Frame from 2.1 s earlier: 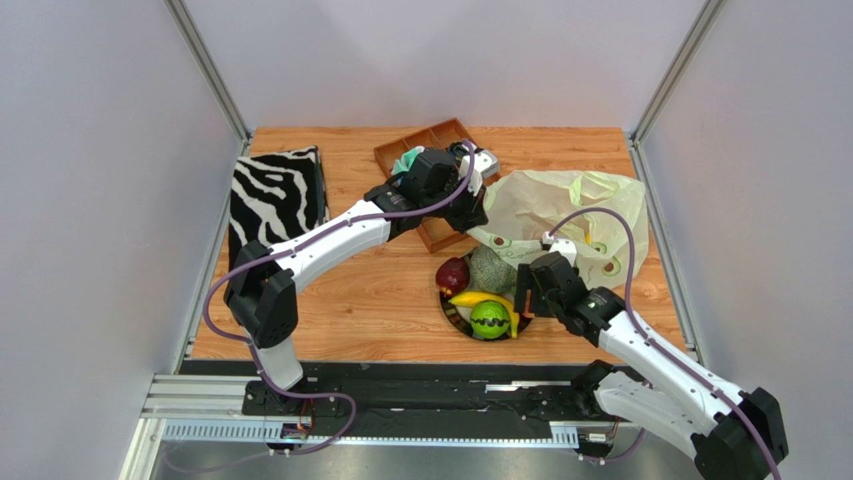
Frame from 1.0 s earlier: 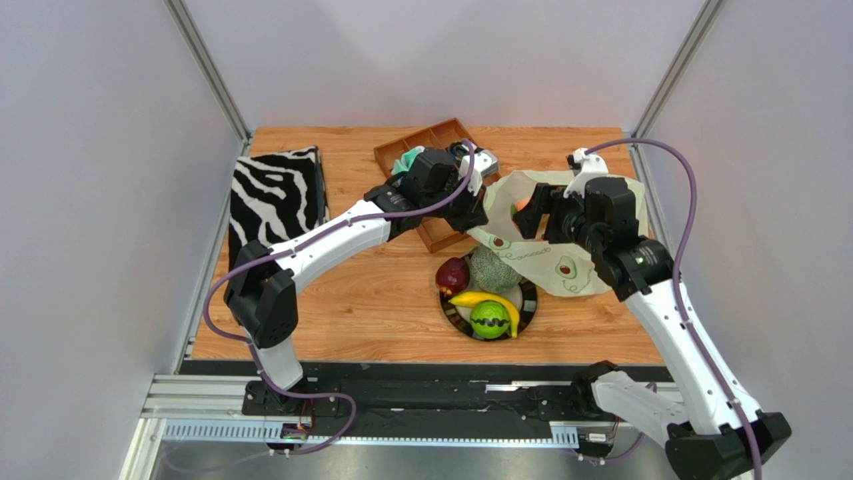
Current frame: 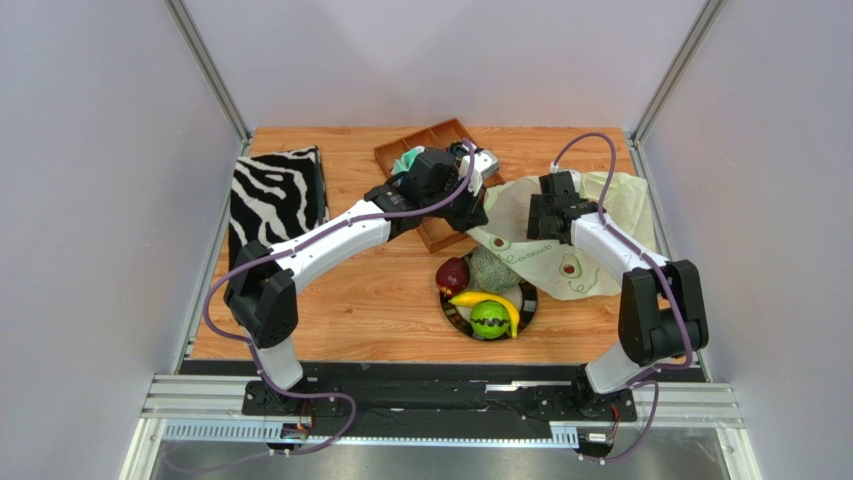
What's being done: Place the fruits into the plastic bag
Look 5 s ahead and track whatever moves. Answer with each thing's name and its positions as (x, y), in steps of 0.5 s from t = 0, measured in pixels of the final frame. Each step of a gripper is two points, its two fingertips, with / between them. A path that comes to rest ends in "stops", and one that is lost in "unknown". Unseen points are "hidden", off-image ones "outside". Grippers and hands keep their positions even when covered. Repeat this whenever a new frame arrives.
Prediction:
small green watermelon: (489, 320) (489, 320) (489, 320) (489, 320) (489, 320) (489, 320) (489, 320) (489, 320) (485, 316) (475, 295) (496, 243)
robot's right gripper: (539, 234)/(569, 236) (538, 236)/(572, 239) (534, 229)/(572, 233) (533, 213)/(569, 218) (498, 259)/(525, 250) (469, 303)/(499, 290) (469, 318)/(502, 304) (471, 325)/(503, 311) (470, 322)/(500, 309) (463, 307)/(490, 291) (486, 246)/(514, 238)

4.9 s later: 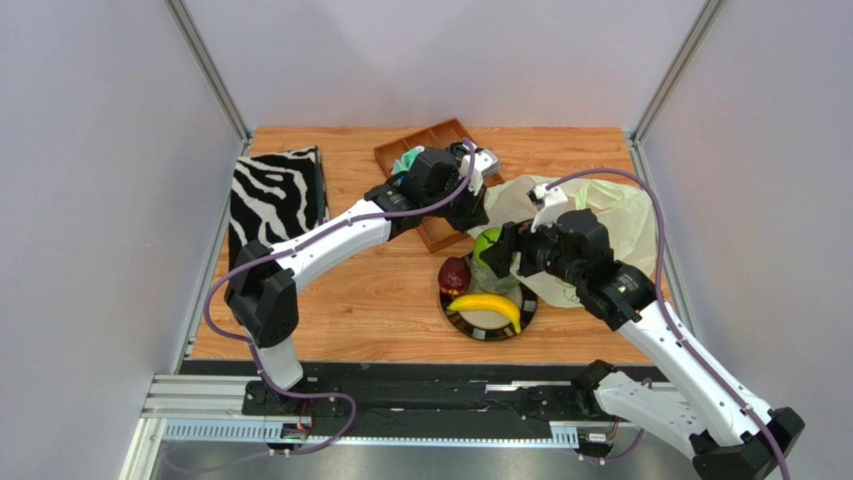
small green watermelon: (493, 247) (521, 211) (536, 226) (541, 230) (543, 234) (539, 236) (533, 237) hidden (530, 239) stops
robot's right gripper: (483, 254)/(511, 245) (511, 210)/(538, 212) (523, 221)/(554, 227) (541, 232)/(573, 238) (538, 233)/(573, 239) (533, 226)/(570, 232) (505, 224)/(536, 218) (474, 264)/(498, 250) (504, 308)/(530, 303) (508, 323)/(529, 320) (508, 324)/(525, 322)

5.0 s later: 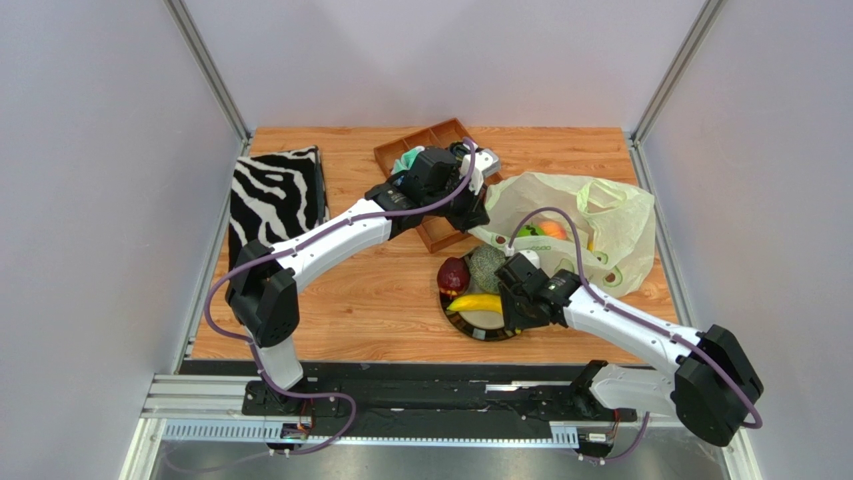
yellow banana: (488, 307) (487, 306) (486, 310) (495, 282) (510, 219) (536, 204) (545, 213) (537, 209) (539, 210) (552, 214) (554, 215)
robot's right gripper: (508, 325)/(525, 322) (509, 324)/(519, 323) (511, 328)/(517, 327) (507, 328)/(512, 327) (524, 252)/(529, 252) (550, 235)/(555, 236) (564, 244)/(569, 245) (557, 236)/(562, 237) (561, 234)/(566, 234) (571, 235)/(583, 237) (552, 230)/(582, 234)

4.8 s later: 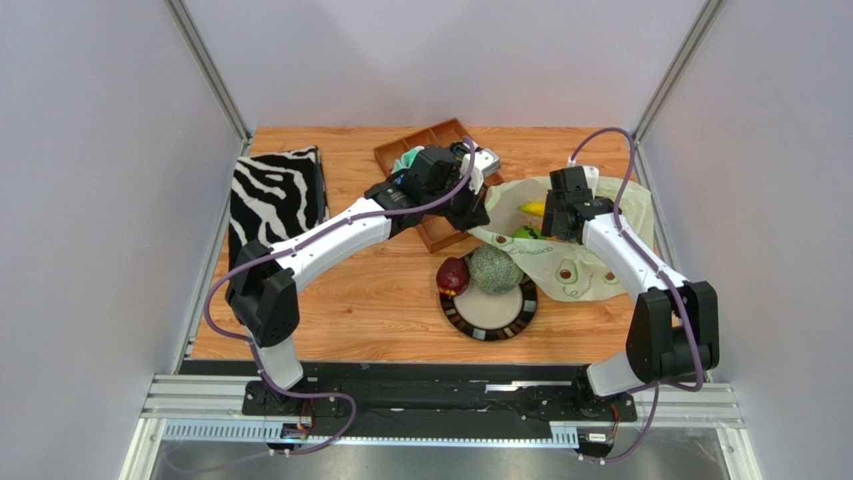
dark red apple: (453, 276) (453, 276) (453, 276) (453, 276) hidden hidden hidden hidden hidden (477, 260) (537, 227)
robot's right gripper: (556, 232)/(585, 236) (550, 210)/(580, 216) (478, 250)/(500, 246) (438, 293)/(467, 292) (433, 279)/(468, 285) (439, 277)/(475, 284) (438, 272)/(472, 281) (442, 272)/(469, 279) (437, 282)/(465, 286) (454, 280)/(481, 280) (548, 220)/(573, 232)

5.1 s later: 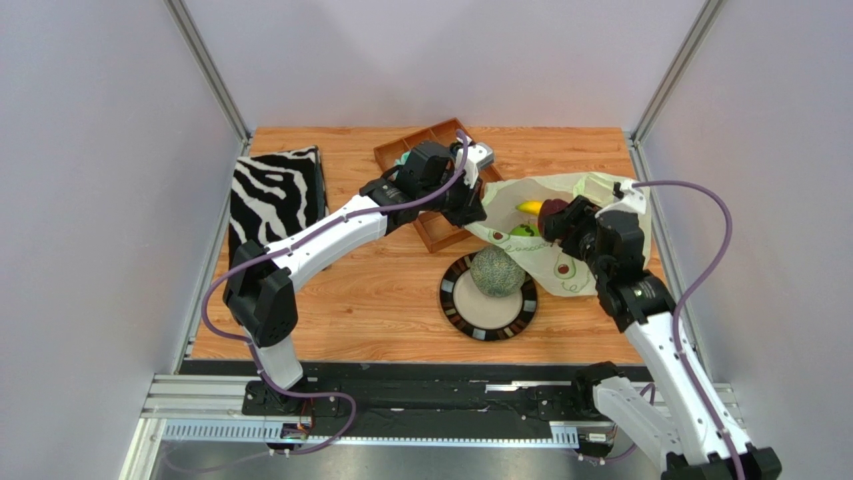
dark red apple: (554, 217) (532, 220) (532, 220) (533, 221) (533, 217) stops
netted green melon: (497, 272) (497, 272) (497, 272) (497, 272) (497, 272) (497, 272) (497, 272) (496, 273) (495, 279) (489, 297) (487, 302)
robot's right gripper: (545, 218)/(570, 230) (524, 219)/(548, 229) (522, 216)/(547, 227) (519, 217)/(549, 228) (523, 217)/(553, 228) (530, 205)/(559, 210) (456, 273)/(485, 265) (468, 257)/(500, 251) (486, 252)/(518, 249) (473, 269)/(503, 268) (479, 267)/(511, 265)

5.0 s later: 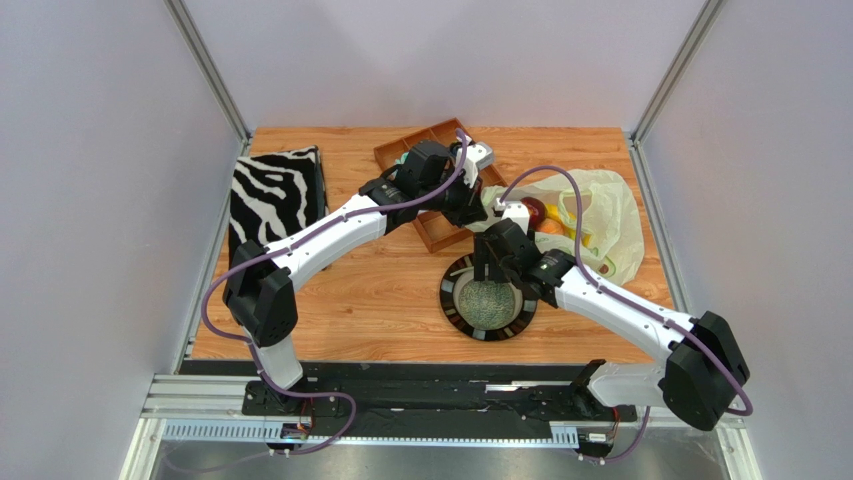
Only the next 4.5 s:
dark red apple: (530, 212) (528, 211) (515, 209) (516, 211) (517, 210) (517, 211) stops
netted green melon: (486, 303) (486, 303) (490, 311) (490, 311) (490, 311) (490, 311) (488, 314) (491, 319) (497, 317) (507, 309)
robot's right gripper: (479, 266)/(511, 264) (469, 268)/(499, 266) (464, 276)/(490, 274) (479, 274)/(484, 274) (490, 250)/(490, 250) (478, 273)/(489, 273) (466, 279)/(486, 276) (463, 285)/(475, 283) (476, 285)/(476, 285) (481, 261)/(482, 261)

